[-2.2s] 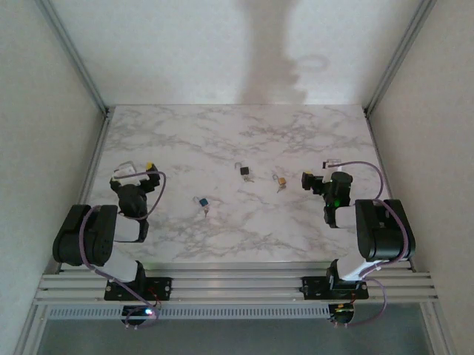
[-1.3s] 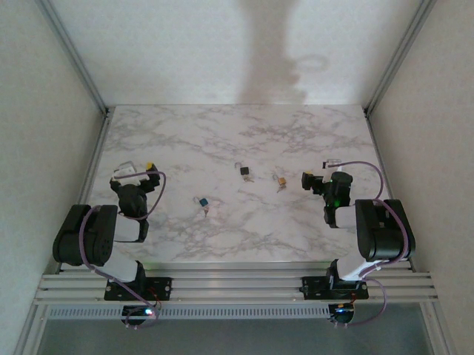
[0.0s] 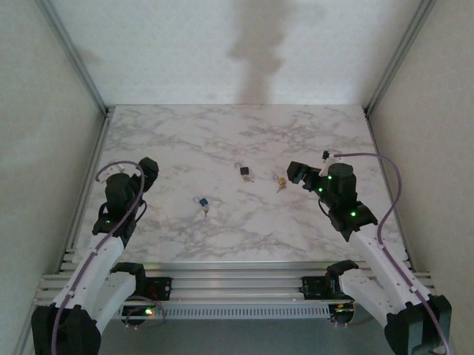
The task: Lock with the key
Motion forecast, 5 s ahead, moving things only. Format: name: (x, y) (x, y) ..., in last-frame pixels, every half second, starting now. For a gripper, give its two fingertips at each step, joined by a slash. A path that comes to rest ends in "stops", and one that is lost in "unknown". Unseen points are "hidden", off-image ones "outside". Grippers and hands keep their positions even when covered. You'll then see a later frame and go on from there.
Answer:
robot's left gripper: (135, 180)/(149, 161) (153, 196)/(172, 180) (148, 185)/(170, 170) (134, 185)/(158, 170) (124, 184)/(146, 167) stops
robot's right gripper: (293, 164)/(316, 170) (268, 182)/(294, 181) (240, 201)/(263, 190) (222, 206)/(240, 195) (208, 202)/(223, 193) (203, 203)/(215, 196) (201, 204)/(211, 198) (201, 206)/(211, 200) (201, 205)/(209, 200) stops

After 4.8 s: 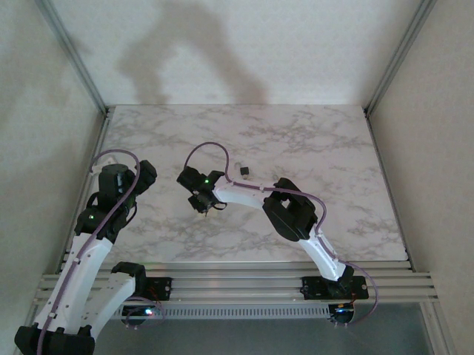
small silver keys: (206, 211) (206, 212) hidden (219, 201) (224, 204) hidden hidden hidden (221, 207) stops
robot's left gripper: (122, 184)/(145, 166) (123, 184)/(145, 166) (128, 183)/(150, 166) (164, 195)/(182, 180) (195, 194)/(209, 181) (211, 192)/(217, 185) (212, 193)/(215, 189) stops
robot's right gripper: (202, 205)/(207, 201) (203, 206)/(207, 203) (211, 204)/(215, 202) (215, 196)/(219, 194) (220, 198)/(224, 196) (219, 200)/(223, 198) stops

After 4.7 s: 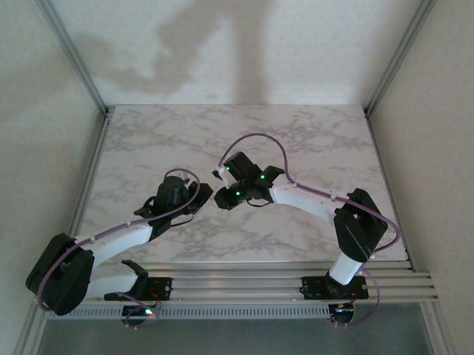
small silver keys: (221, 207) (221, 207) (221, 208) (219, 209) (218, 210) hidden hidden hidden hidden (218, 214) (215, 218)
robot's right gripper: (218, 202)/(221, 200) (218, 202)/(221, 201) (217, 202)/(221, 200) (216, 202)/(221, 199) (216, 203)/(223, 199) (214, 204)/(220, 200) (212, 207)/(219, 203) (212, 207)/(217, 204) (213, 207)/(215, 206) (214, 207)/(214, 207) (211, 210)/(212, 210)

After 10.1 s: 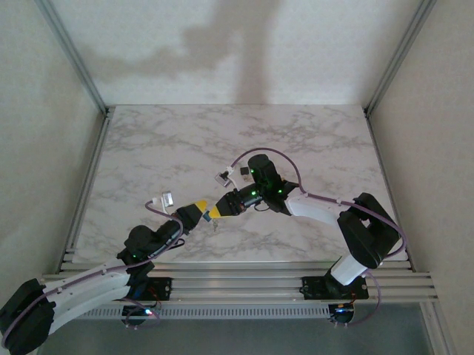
blue padlock: (207, 214) (206, 215) (206, 216) (202, 211) (199, 206) (195, 202) stops
small silver keys: (215, 225) (216, 225) (216, 226) (213, 219) (211, 212) (208, 206) (206, 203) stops
robot's left gripper: (206, 203)/(206, 203) (204, 202)/(204, 202) (202, 205)/(202, 205) (196, 204)/(196, 204) (192, 196)/(192, 196) (189, 192)/(189, 192) stops
robot's right gripper: (211, 215)/(211, 215) (210, 213)/(211, 213) (211, 196)/(214, 196) (214, 191)/(220, 191) (212, 189)/(217, 191) (210, 192)/(214, 194) (204, 200)/(207, 201) (202, 201)/(205, 202) stops

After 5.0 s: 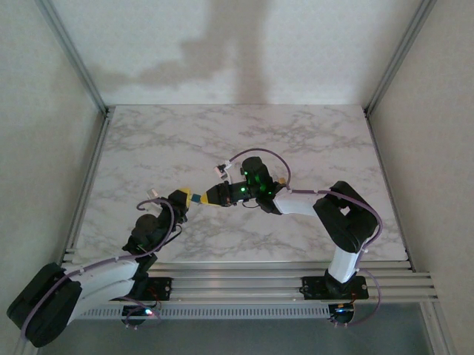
blue padlock: (194, 198) (193, 198) (192, 199) (191, 199) (188, 200) (186, 201) (184, 202) (182, 203) (168, 199) (174, 201) (184, 201)
small silver keys: (204, 202) (202, 203) (201, 203) (199, 204) (198, 205) (196, 205) (194, 206) (193, 206) (198, 205) (206, 202) (214, 196)
robot's left gripper: (188, 189)/(188, 189) (187, 189)/(187, 189) (186, 190)/(186, 190) (183, 190)/(183, 190) (179, 191)/(179, 191) (177, 193)/(177, 193) (175, 194)/(175, 194) (172, 196)/(172, 195) (158, 194)/(158, 194) (162, 195)/(162, 195) (179, 194)/(179, 194)
robot's right gripper: (201, 201)/(202, 201) (202, 201)/(202, 201) (202, 201)/(202, 201) (200, 201)/(200, 201) (198, 202)/(198, 202) (196, 202)/(196, 202) (195, 203)/(195, 203) (194, 204)/(194, 204) (199, 204)/(199, 204) (208, 200)/(208, 200) (216, 194)/(216, 194)

